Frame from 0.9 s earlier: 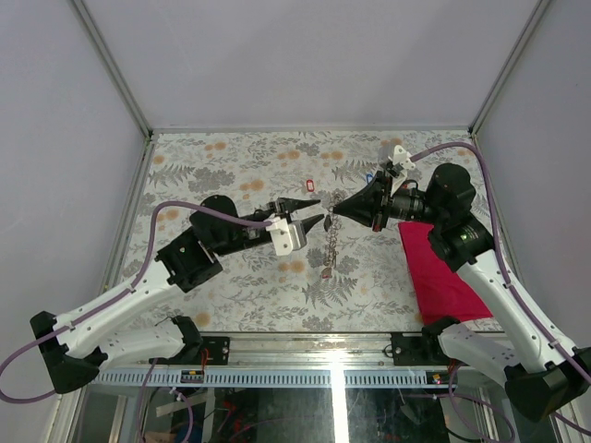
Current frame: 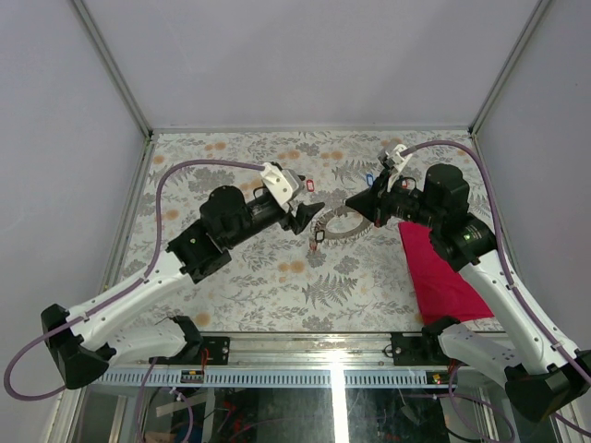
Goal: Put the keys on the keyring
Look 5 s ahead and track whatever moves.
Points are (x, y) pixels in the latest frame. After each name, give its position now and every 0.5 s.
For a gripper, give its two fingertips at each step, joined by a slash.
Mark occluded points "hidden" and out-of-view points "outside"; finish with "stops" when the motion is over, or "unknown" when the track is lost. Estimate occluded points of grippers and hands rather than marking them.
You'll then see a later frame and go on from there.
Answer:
large metal keyring disc: (343, 222) (341, 221) (342, 220) (342, 218) (340, 221) (328, 245) (316, 268) (316, 269) (316, 269) (312, 270) (308, 271)
key with black tag: (319, 235) (324, 236) (332, 241) (324, 238) (318, 238) (321, 251) (324, 264) (324, 265) (324, 265) (322, 266) (320, 267)
key with red tag: (313, 246) hidden (326, 239) hidden hidden hidden (286, 263) (286, 264) (285, 265) hidden hidden
robot's left gripper: (307, 178)/(324, 201) (328, 193)/(340, 218) (336, 203)/(342, 220) (339, 209)/(342, 217) (338, 210)/(340, 216) (330, 209)/(330, 210) (311, 206)/(325, 218) (302, 248)/(312, 253) (303, 256)/(313, 260) stops
robot's right gripper: (347, 201)/(347, 201) (347, 201)/(347, 201) (345, 199)/(345, 199) (344, 198)/(344, 198) (344, 198)/(347, 194) (362, 190)/(370, 184) (352, 222)/(369, 219) (353, 250)/(363, 252) (343, 272)/(352, 275) (336, 274)/(346, 276) (331, 277)/(336, 278)

